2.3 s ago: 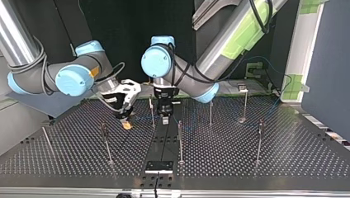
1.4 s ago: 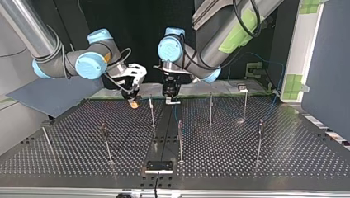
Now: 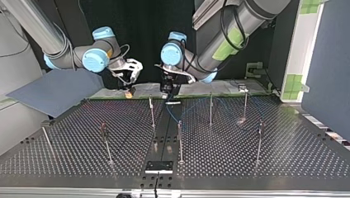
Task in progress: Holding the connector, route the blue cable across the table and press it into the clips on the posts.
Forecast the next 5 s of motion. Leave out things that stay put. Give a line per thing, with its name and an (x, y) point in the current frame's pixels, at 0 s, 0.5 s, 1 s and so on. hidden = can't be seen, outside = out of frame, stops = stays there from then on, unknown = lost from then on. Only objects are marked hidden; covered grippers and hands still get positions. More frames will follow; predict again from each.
blue cable with connector: (211, 100) (208, 101) (206, 101) (204, 102) (203, 103) (202, 103) (201, 103) stops
robot's left gripper: (164, 98) (164, 106) (166, 114) (168, 115) (166, 112) (163, 105) (152, 93) (140, 90) (139, 96) (135, 104) (135, 107)
robot's right gripper: (131, 92) (127, 96) (123, 101) (117, 109) (115, 109) (115, 109) (114, 109) (111, 109) stops

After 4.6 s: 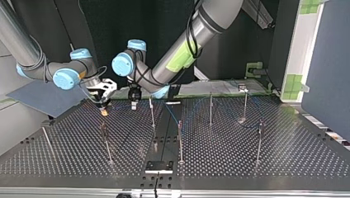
blue cable with connector: (199, 104) (199, 104) (199, 104) (198, 104) (196, 106) (194, 107) (191, 108) (190, 110) (189, 111) stops
robot's left gripper: (135, 105) (134, 109) (132, 112) (132, 111) (131, 113) (126, 114) (120, 127) (124, 133) (126, 137) (126, 141) (126, 135)
robot's right gripper: (108, 110) (109, 110) (109, 110) (109, 111) (100, 116) (92, 118) (85, 121) (83, 127) (78, 130) (74, 131) (74, 131)

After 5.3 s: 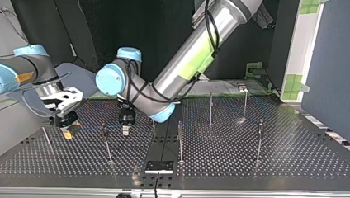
robot's left gripper: (127, 130) (116, 128) (116, 129) (111, 122) (114, 104) (128, 95) (153, 98) (156, 81) (165, 70) (181, 60) (194, 46)
robot's right gripper: (74, 131) (76, 130) (79, 130) (82, 129) stops

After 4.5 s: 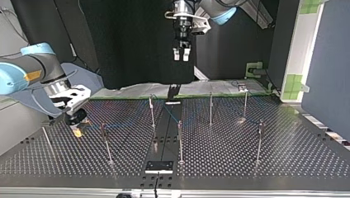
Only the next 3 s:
robot's left gripper: (181, 60) (194, 46) (205, 32) (207, 29) stops

